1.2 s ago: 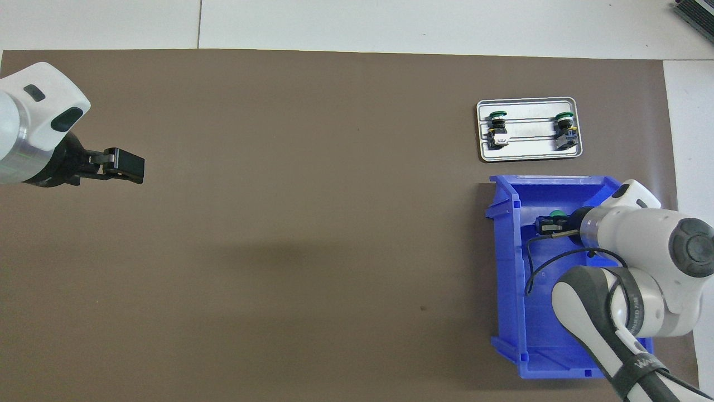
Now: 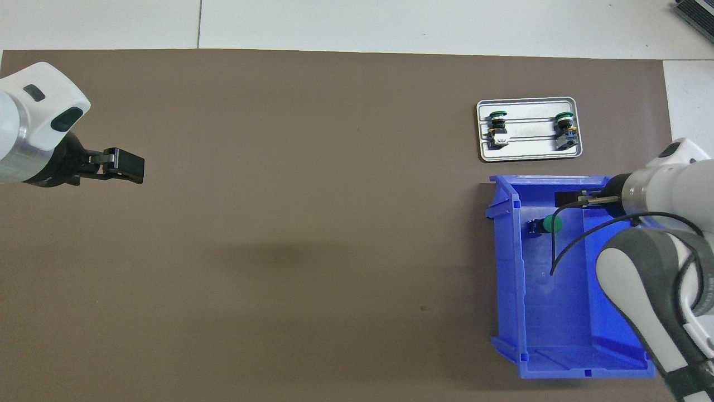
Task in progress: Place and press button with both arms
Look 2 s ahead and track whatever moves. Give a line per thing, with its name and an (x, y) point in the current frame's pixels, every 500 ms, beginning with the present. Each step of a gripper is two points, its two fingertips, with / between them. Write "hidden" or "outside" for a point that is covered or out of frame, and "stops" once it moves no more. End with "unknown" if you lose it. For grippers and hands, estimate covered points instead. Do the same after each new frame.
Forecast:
robot's right gripper: (606, 196)/(559, 198) (688, 184)/(629, 180) outside/(677, 183) outside/(659, 189) (712, 190)/(649, 190)

